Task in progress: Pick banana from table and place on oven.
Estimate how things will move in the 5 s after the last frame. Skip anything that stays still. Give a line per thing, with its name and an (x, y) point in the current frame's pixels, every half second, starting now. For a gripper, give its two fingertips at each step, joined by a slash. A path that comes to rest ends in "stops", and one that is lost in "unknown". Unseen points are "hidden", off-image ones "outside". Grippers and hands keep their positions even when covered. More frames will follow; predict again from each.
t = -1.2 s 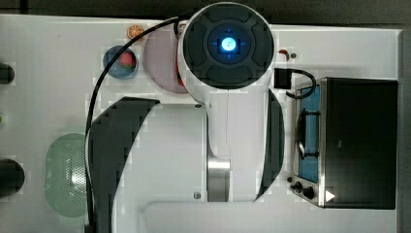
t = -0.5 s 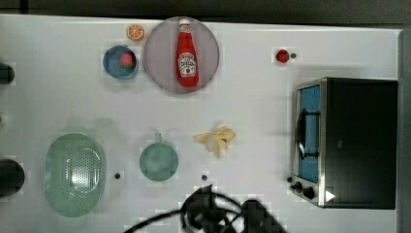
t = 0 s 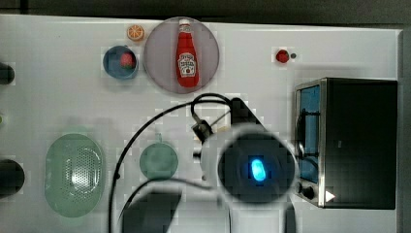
peeled yellow banana: (217, 140) hidden (217, 140) (217, 140) hidden hidden (220, 133) (239, 133) (278, 133) (334, 136) hidden
gripper: (232, 169)/(206, 136) (227, 158)/(208, 133) (231, 145)/(214, 122) (228, 151)/(213, 131) (219, 147)/(211, 137) (223, 142)/(217, 134) (223, 132)/(216, 122) (226, 149)/(218, 138) (284, 150)/(276, 138) (357, 150)/(348, 139) (376, 165)/(365, 156)

